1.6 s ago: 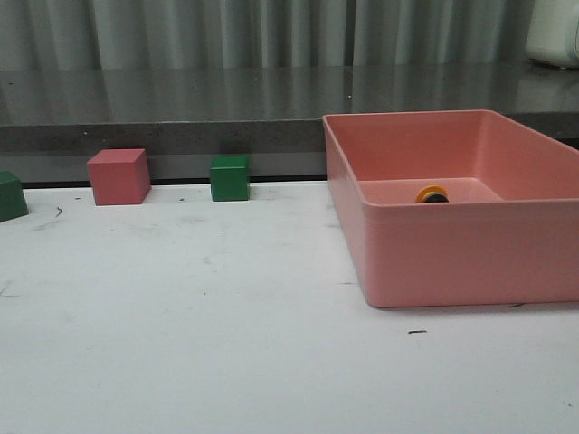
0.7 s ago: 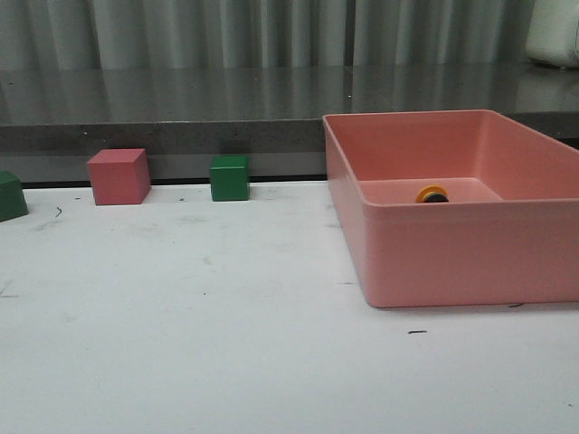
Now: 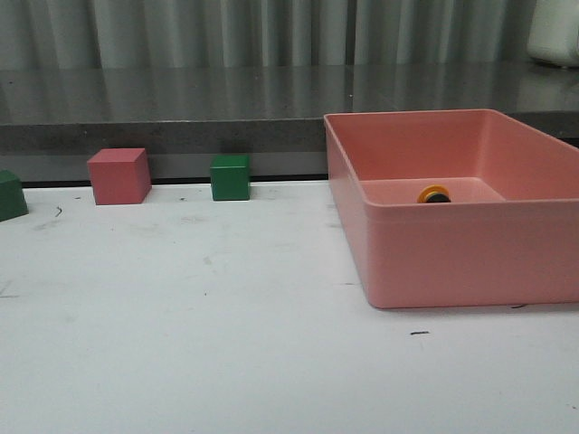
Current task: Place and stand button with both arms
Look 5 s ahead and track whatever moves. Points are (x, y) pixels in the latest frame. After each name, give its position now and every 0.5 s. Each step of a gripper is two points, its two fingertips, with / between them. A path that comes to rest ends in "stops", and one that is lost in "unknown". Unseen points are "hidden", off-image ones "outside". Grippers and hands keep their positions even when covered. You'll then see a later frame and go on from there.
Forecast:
yellow-capped push button: (439, 210) (439, 210) (439, 210) (439, 210) (439, 210) (439, 210) (439, 210) (441, 196) (428, 115) (302, 90) (140, 189)
robot's right gripper: outside outside outside outside (459, 73)/(526, 80) (433, 157)/(492, 157) (411, 219)/(466, 222) (420, 213)/(454, 215) (425, 86)/(462, 90) (267, 67)/(309, 73) (69, 190)/(123, 191)

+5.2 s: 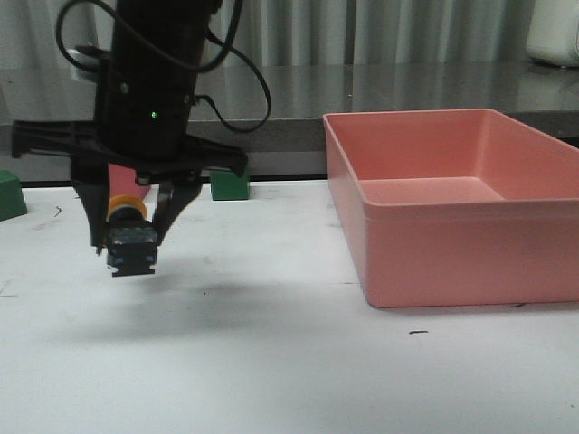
yellow-capped push button: (130, 236) (145, 261) (150, 272) stops
robot's left gripper: outside outside outside outside outside outside outside outside outside outside (82, 129)/(137, 122)
robot's right gripper: (98, 240)/(147, 241) (125, 273)/(169, 276) (124, 275)/(170, 278) (118, 131)/(131, 133) (268, 40)/(268, 40) outside outside outside stops

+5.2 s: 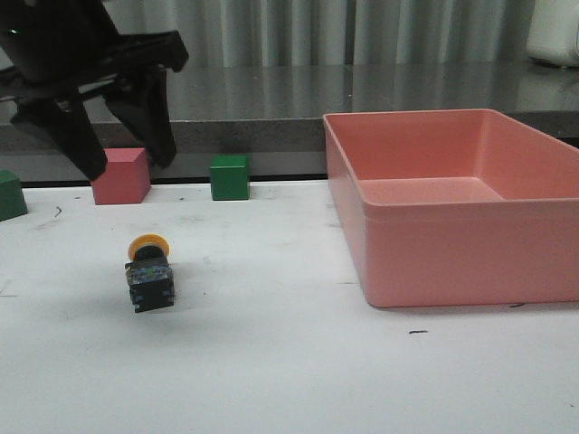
yellow-capped push button: (149, 273) (149, 273) (149, 273) (149, 273) (149, 273) (144, 242) (134, 173) (131, 177) (119, 178) (117, 207) (112, 224)
robot's left gripper: (112, 176)/(165, 168) (121, 239)/(174, 236) (124, 261)/(175, 254) (133, 284)/(184, 275) (134, 293)/(180, 285) (133, 281)/(170, 278) (128, 176)/(162, 178) (137, 182)/(165, 185) (128, 183)/(156, 190) (128, 209)/(156, 218) (123, 227)/(151, 235)

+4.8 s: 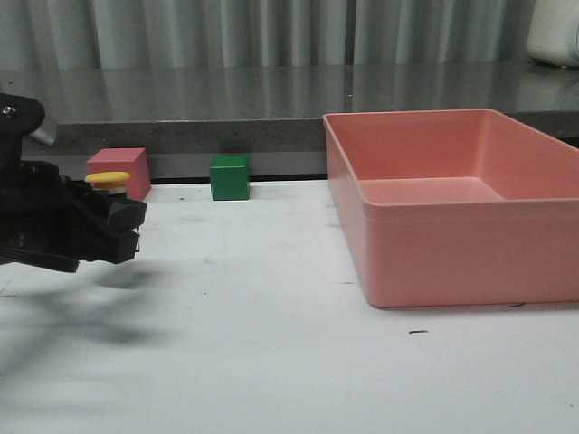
yellow-capped push button: (112, 216) (113, 237) (105, 244) (101, 251) stops
robot's left gripper: (122, 220)/(150, 228) (123, 240)/(151, 249) (112, 253)/(141, 262) (107, 258)/(143, 268) (95, 246)/(136, 258) (66, 142)/(113, 147) outside outside stops

